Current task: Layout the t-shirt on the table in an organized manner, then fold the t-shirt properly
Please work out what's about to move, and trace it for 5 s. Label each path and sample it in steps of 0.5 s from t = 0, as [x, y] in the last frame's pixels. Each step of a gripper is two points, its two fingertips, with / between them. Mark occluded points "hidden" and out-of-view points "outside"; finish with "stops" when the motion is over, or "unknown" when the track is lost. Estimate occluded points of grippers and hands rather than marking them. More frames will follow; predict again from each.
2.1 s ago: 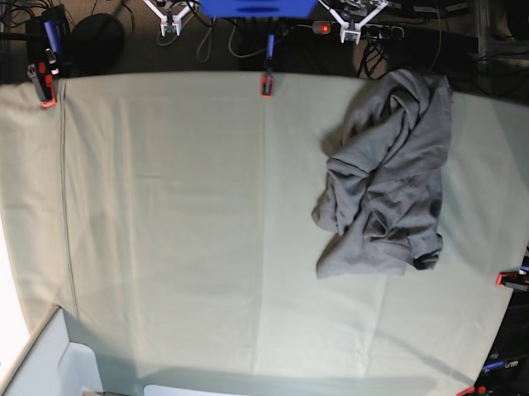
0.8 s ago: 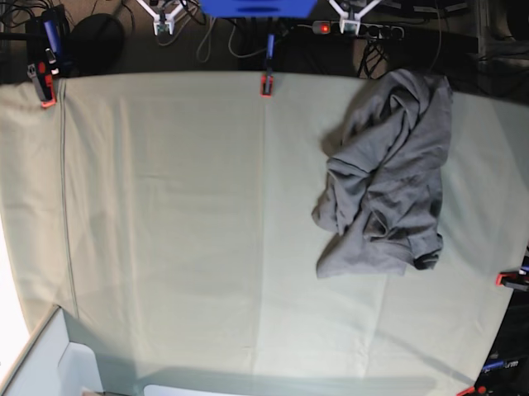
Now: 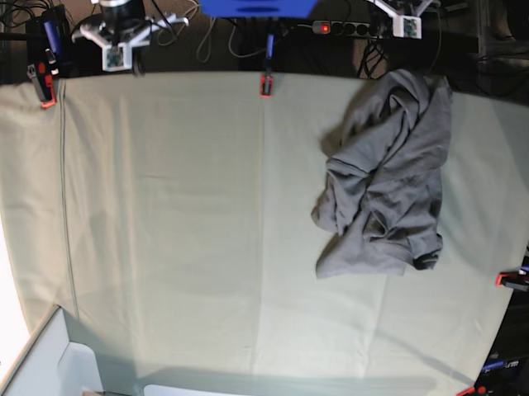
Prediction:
grey t-shirt: [388, 179] [388, 179] [388, 179] [388, 179] [388, 179] [388, 179] [388, 181] [361, 189] [316, 191] [304, 188] [304, 188]
robot's left gripper: [375, 29]/[375, 29] [416, 93]/[413, 94] [482, 110]/[460, 118] [484, 100]/[462, 109] [440, 217]/[415, 224] [402, 219]/[378, 225] [366, 231]/[365, 231] [264, 296]/[264, 296] [123, 295]/[122, 295] [148, 291]/[127, 281] [367, 231]/[348, 233]
robot's right gripper: [142, 69]/[140, 69] [147, 138]/[145, 138] [298, 175]/[279, 187] [349, 176]/[333, 190] [277, 151]/[260, 163] [238, 143]/[221, 152] [235, 137]/[217, 146] [176, 140]/[158, 145] [117, 130]/[99, 131] [120, 125]/[101, 126] [133, 161]/[107, 161]

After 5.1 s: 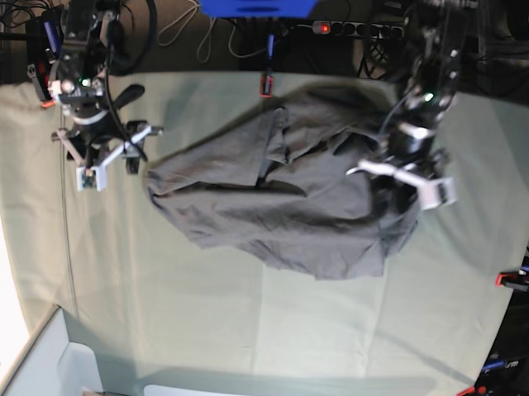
grey t-shirt: [304, 188] [304, 188] [305, 188] [267, 203] [227, 206] [215, 213] [211, 221] [207, 229] stops
robot's left gripper: [392, 216]/[374, 219] [465, 146]/[449, 152] [484, 132]/[472, 142] [482, 134]/[470, 143] [433, 158]/[419, 166] [395, 182]/[363, 196] [364, 212]/[362, 213] [354, 315]/[352, 316] [364, 288]/[344, 300] [358, 221]/[339, 232] [349, 217]/[349, 217]
robot's right gripper: [134, 170]/[107, 170] [163, 193]/[134, 194] [168, 189]/[149, 189] [81, 237]/[78, 236] [10, 244]/[8, 242] [33, 205]/[14, 193] [56, 163]/[36, 154] [96, 150]/[73, 145] [101, 145]/[77, 140] [102, 152]/[79, 146] [101, 153]/[78, 148]

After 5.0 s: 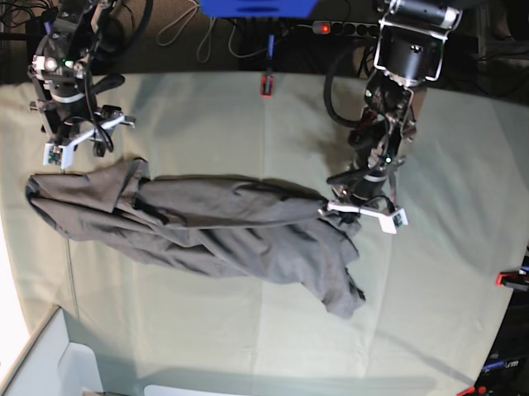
grey t-shirt: [207, 229] [221, 229] [243, 212] [243, 212] [242, 210] [240, 204] stops
robot's left gripper: [349, 217]/[349, 217] [405, 211]/[404, 211] [432, 161]/[432, 161] [432, 163]/[431, 163] [432, 164]/[432, 164] [434, 164]/[433, 164] [434, 174]/[434, 174] [432, 168]/[432, 169] [432, 169]/[431, 169] [432, 170]/[432, 170] [434, 176]/[434, 176]
robot's right gripper: [101, 153]/[78, 148] [116, 167]/[91, 164] [178, 154]/[149, 155] [188, 156]/[160, 157] [154, 140]/[148, 140] [91, 133]/[90, 133] [85, 142]/[83, 142] [154, 125]/[126, 126] [158, 126]/[127, 126] [154, 129]/[150, 129] [131, 140]/[130, 141]

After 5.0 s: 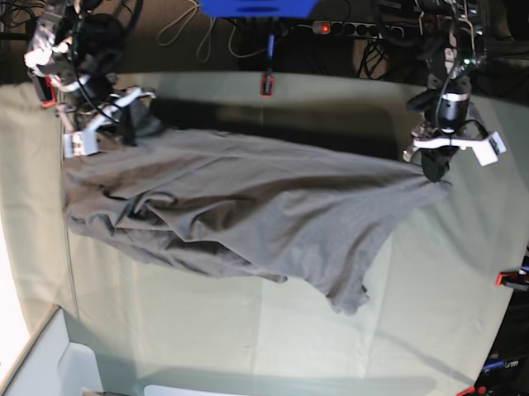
grey t-shirt: [240, 202] [239, 202] [239, 202] [239, 202] [238, 201] [231, 202] [215, 206] [215, 205] [215, 205] [219, 206] [232, 251]
robot's left gripper: [434, 176]/[434, 176] [434, 178]/[434, 178] [433, 176]/[433, 176] [433, 176]/[433, 177] [433, 181]/[432, 181] [417, 226]/[417, 226] [387, 279]/[386, 279] [383, 254]/[382, 254] [381, 238]/[381, 238] [384, 242]/[384, 243] [401, 289]/[401, 289]
robot's right gripper: [131, 140]/[130, 141] [122, 129]/[120, 129] [166, 115]/[148, 118] [172, 116]/[154, 118] [165, 118]/[163, 118] [136, 185]/[135, 185] [97, 198]/[95, 199] [113, 139]/[89, 139] [136, 137]/[113, 136] [139, 141]/[136, 141] [86, 238]/[84, 238]

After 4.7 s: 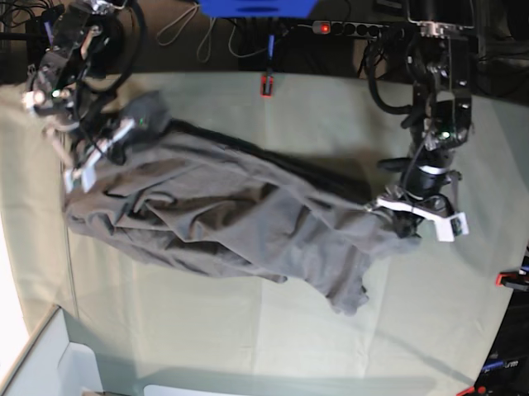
grey t-shirt: [222, 207] [239, 280] [258, 359] [243, 384] [243, 323] [256, 257] [257, 236] [257, 230] [260, 228] [270, 220] [270, 220]
robot's left gripper: [398, 234]/[398, 235] [398, 347]/[397, 347] outside outside [394, 342]/[394, 342] [437, 207]/[437, 207] [435, 159]/[435, 159] [431, 142]/[431, 142] [448, 143]/[447, 143] [473, 149]/[473, 149] [473, 152]/[473, 152]
robot's right gripper: [117, 151]/[114, 151] [81, 305]/[78, 305] outside outside [96, 303]/[93, 303] [128, 167]/[125, 168] [122, 132]/[119, 133] [88, 117]/[73, 116] [86, 137]/[69, 135] [116, 126]/[100, 126] [145, 112]/[121, 112]

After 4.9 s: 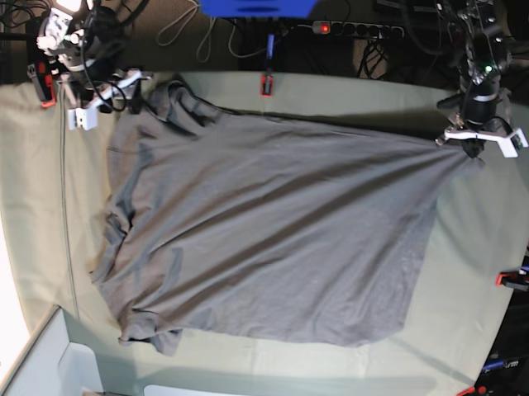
grey t-shirt: [270, 220] [269, 218] [268, 216] [267, 213] [263, 223] [256, 245] [254, 248] stops
robot's left gripper: [473, 152]/[473, 153] [473, 152]/[473, 152] [465, 147]/[464, 147] [472, 140]/[472, 140] [456, 165]/[456, 165] [462, 217]/[462, 217] [433, 248]/[433, 249] [440, 244]/[423, 256] [450, 190]/[431, 205] [447, 192]/[430, 207] [429, 198]/[428, 199]
robot's right gripper: [136, 112]/[112, 111] [155, 109]/[132, 109] [105, 103]/[103, 103] [91, 86]/[89, 86] [79, 128]/[77, 127] [93, 190]/[91, 190] [102, 222]/[100, 222] [108, 229]/[95, 228] [105, 190]/[83, 190] [111, 174]/[90, 174] [107, 177]/[87, 177]

